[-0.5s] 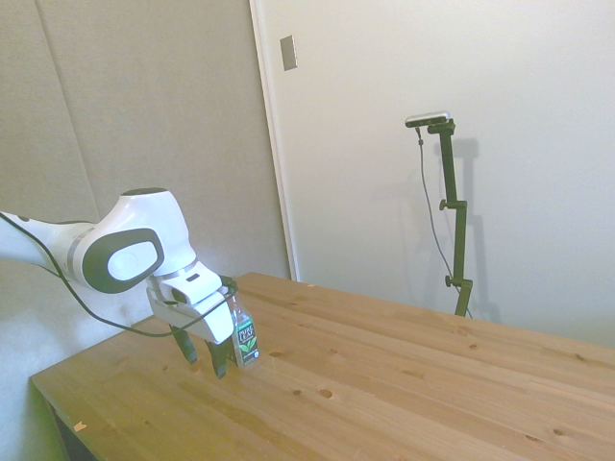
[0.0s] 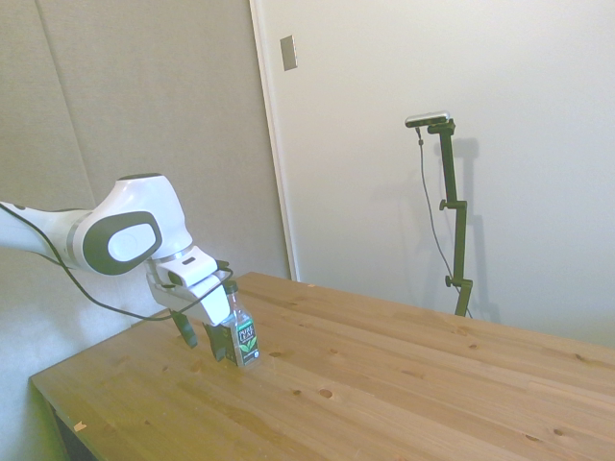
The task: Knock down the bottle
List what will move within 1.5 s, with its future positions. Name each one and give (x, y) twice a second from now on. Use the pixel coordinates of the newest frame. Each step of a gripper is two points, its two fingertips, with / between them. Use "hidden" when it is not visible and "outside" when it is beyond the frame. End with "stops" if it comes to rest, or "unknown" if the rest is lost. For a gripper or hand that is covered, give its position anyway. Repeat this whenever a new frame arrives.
gripper: (222, 357)/(197, 345) (215, 329)/(200, 320) (218, 315)/(212, 311) (227, 298)/(227, 298)

